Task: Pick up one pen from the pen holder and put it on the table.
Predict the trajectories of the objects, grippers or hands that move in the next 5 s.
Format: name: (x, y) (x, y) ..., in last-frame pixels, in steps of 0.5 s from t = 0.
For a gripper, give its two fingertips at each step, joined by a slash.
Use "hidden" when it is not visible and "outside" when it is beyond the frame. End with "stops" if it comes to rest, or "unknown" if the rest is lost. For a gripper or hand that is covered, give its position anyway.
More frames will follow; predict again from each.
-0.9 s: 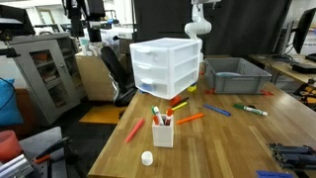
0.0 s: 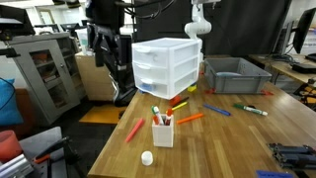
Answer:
white marker with red cap: (160, 129) (160, 129) (160, 129) (160, 129) (160, 129) (160, 129) (160, 129) (164, 129) (166, 124) (159, 103) (153, 86)
white square pen holder: (163, 132) (163, 132) (163, 132) (163, 132) (163, 132) (163, 132) (163, 132) (167, 133) (172, 134) (174, 133) (175, 131)
white marker with green cap: (159, 122) (159, 122) (159, 122) (159, 122) (159, 122) (159, 122) (160, 122) (164, 122) (172, 126) (174, 128) (177, 130)
white marker with red cap: (166, 124) (166, 124) (166, 124) (166, 124) (166, 124) (166, 124) (167, 124) (169, 126) (174, 130) stops
white marker: (161, 123) (161, 123) (161, 123) (161, 123) (161, 123) (161, 123) (162, 123) (166, 124) (172, 127) stops
black two-finger gripper: (99, 66)/(122, 70) (108, 73)/(131, 77) (113, 79)/(138, 83) (122, 92)/(148, 94) (133, 108)/(159, 108) (141, 119)/(167, 118) (150, 126)/(167, 125) (158, 126)/(165, 126) (160, 122)/(166, 124) (151, 101)/(157, 102) (142, 84)/(149, 85)

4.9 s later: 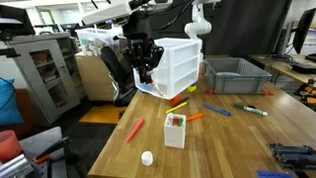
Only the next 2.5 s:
white marker with red cap: (154, 85) (148, 95) (143, 105) (139, 116) (137, 128) (138, 129)
black two-finger gripper: (143, 82)/(149, 83) (140, 94)/(146, 95) (137, 106)/(143, 108) (135, 117)/(142, 120) (136, 123)/(147, 126) (135, 117)/(153, 123)

